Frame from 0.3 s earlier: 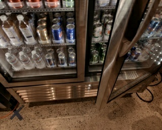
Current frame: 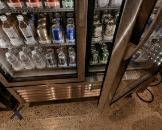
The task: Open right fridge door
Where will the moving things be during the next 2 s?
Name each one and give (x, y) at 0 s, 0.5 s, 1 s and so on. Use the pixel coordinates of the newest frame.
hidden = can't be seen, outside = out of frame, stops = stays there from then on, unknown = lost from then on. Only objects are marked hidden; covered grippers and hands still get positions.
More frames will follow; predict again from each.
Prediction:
glass fridge door with steel frame: (134, 52) (138, 59) (143, 99) (149, 105) (154, 102)

